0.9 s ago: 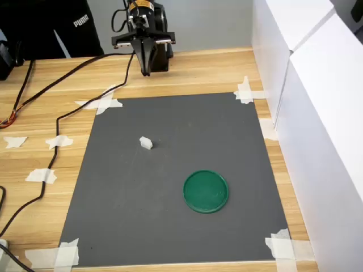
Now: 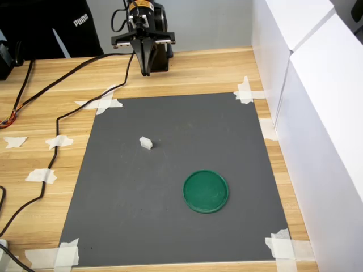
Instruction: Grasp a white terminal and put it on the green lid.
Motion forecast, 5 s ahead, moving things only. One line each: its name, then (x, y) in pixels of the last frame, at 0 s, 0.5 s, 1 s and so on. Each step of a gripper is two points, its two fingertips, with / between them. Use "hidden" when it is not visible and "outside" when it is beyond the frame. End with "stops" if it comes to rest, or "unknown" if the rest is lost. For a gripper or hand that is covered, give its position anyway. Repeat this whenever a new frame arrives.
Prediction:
gripper: (146, 74)/(146, 74) (138, 67)/(138, 67) (128, 69)/(128, 69) (137, 83)/(133, 85) (145, 99)/(116, 110) (148, 97)/(119, 112) (144, 106)/(120, 126) (148, 115)/(128, 137) (150, 121)/(133, 143) (152, 130)/(135, 152) (155, 135)/(143, 150)

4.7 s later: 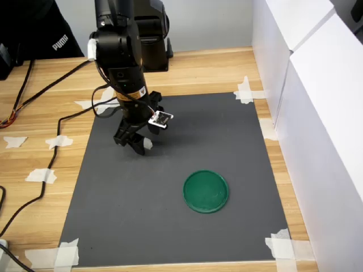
white terminal: (146, 143) (146, 143) (147, 143) (164, 151) (186, 162) (199, 173) (198, 183) stops
gripper: (155, 131)/(139, 154) (152, 137)/(142, 148) (149, 140)/(143, 146) (147, 140)/(144, 143) (182, 143)/(178, 147) (200, 175)/(197, 179) (203, 176)/(193, 188) (205, 147)/(184, 164) (118, 100)/(117, 100) (131, 71)/(131, 71) (140, 67)/(140, 67)

